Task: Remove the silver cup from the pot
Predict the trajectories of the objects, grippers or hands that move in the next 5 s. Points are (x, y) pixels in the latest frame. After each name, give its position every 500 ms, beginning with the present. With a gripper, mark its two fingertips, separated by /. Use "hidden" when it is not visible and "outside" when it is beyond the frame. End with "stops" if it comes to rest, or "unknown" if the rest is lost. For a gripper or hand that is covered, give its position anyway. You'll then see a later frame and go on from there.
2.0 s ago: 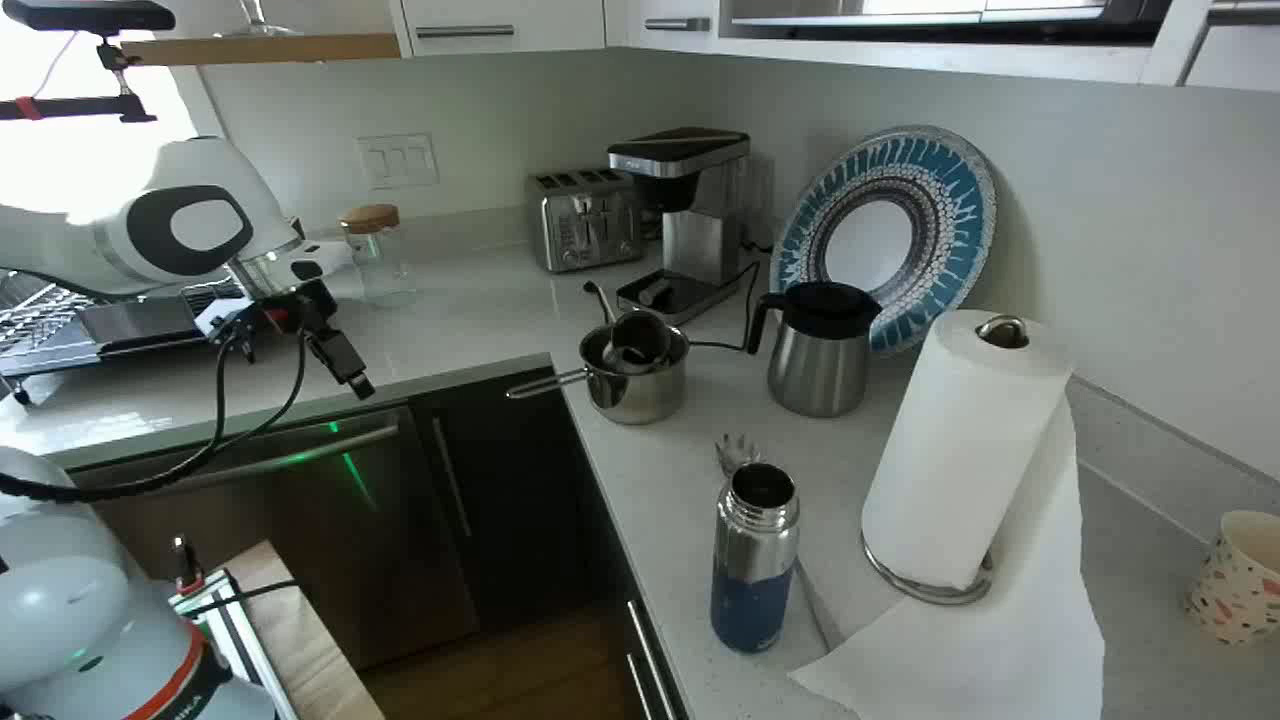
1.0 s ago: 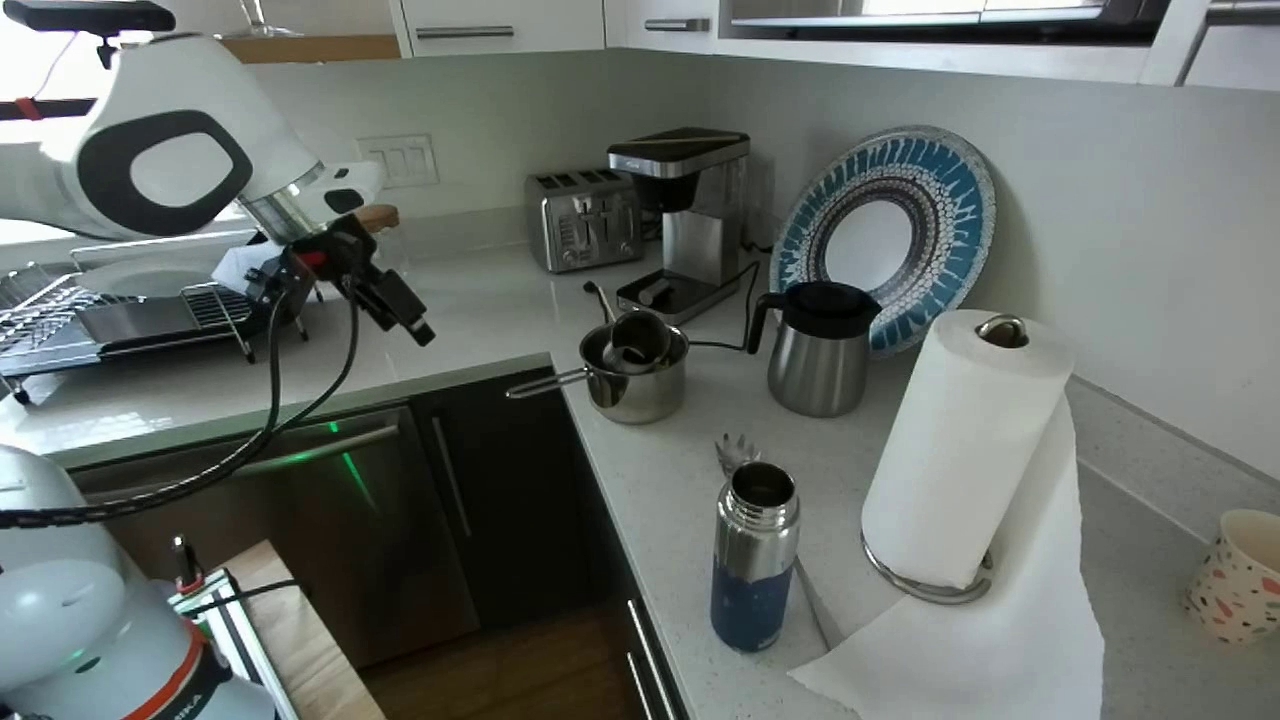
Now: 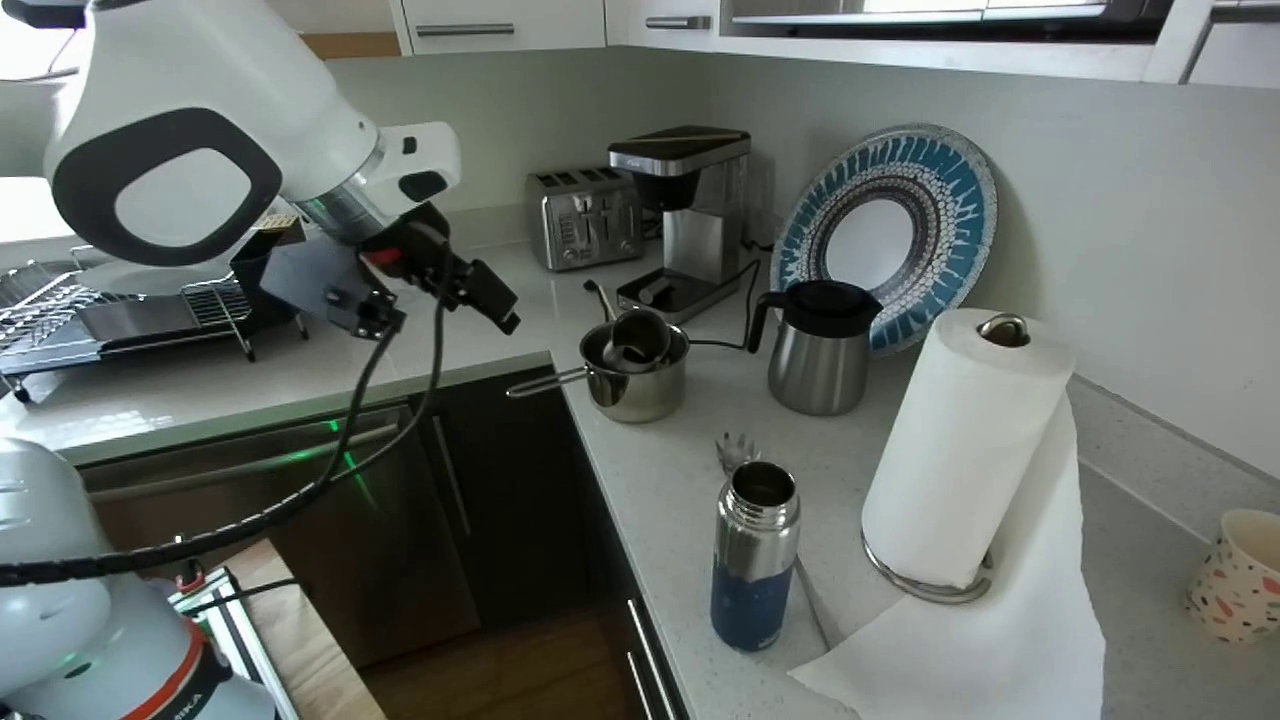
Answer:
silver cup: (638, 354) (638, 354) (638, 354) hidden hidden hidden hidden hidden (640, 328) (642, 283) (671, 282)
gripper: (516, 330)/(463, 311) (575, 339)/(509, 307) (592, 341)/(523, 315) (629, 337)/(561, 316) (627, 328)/(562, 309) (640, 350)/(584, 335) (639, 355)/(594, 346) (629, 349)/(617, 348) (620, 341)/(616, 341) (620, 281)/(616, 281) (657, 275)/(653, 275)

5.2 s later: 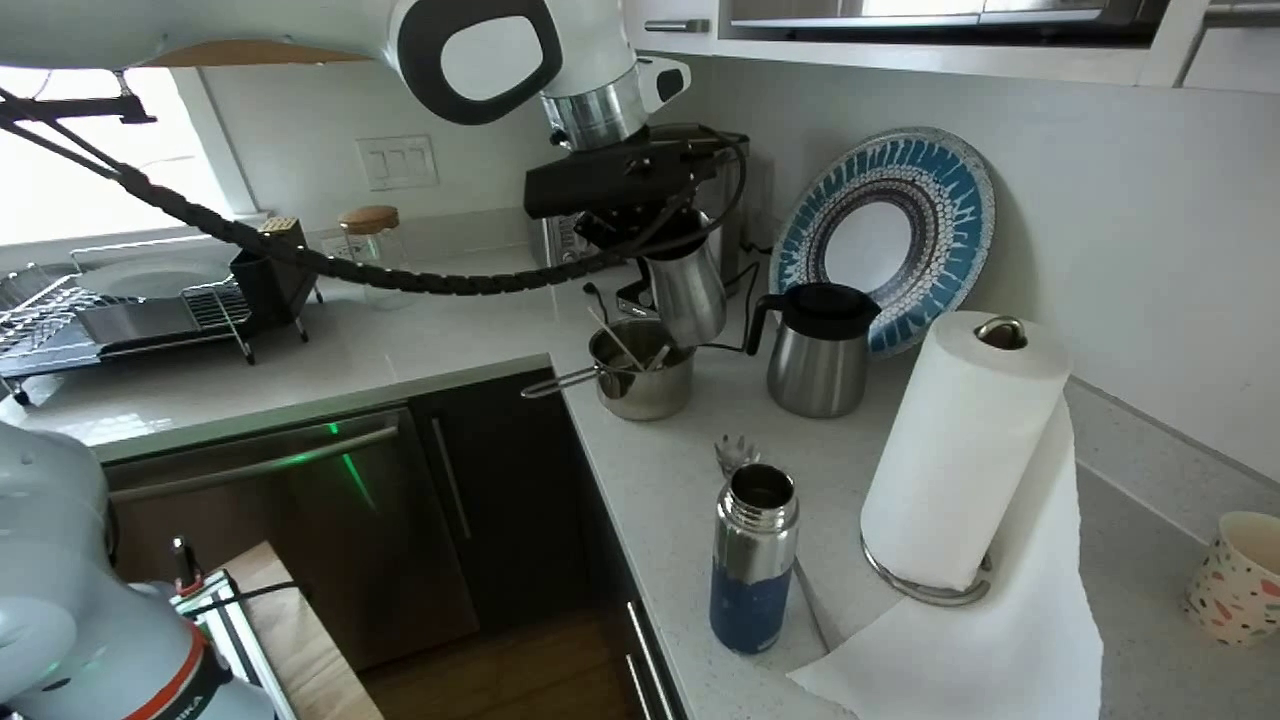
silver cup: (684, 284) (730, 295) (762, 327) (779, 357) (805, 408) (811, 424) (817, 432) (826, 425) (839, 429) stops
gripper: (657, 276)/(652, 277) (734, 279)/(729, 279) (741, 321)/(736, 320) (746, 353)/(741, 352) (788, 397)/(783, 396) (794, 408)/(790, 407) (789, 425)/(784, 425) (804, 416)/(800, 416) (819, 419)/(814, 419) (847, 385)/(803, 391) (834, 279)/(775, 307)

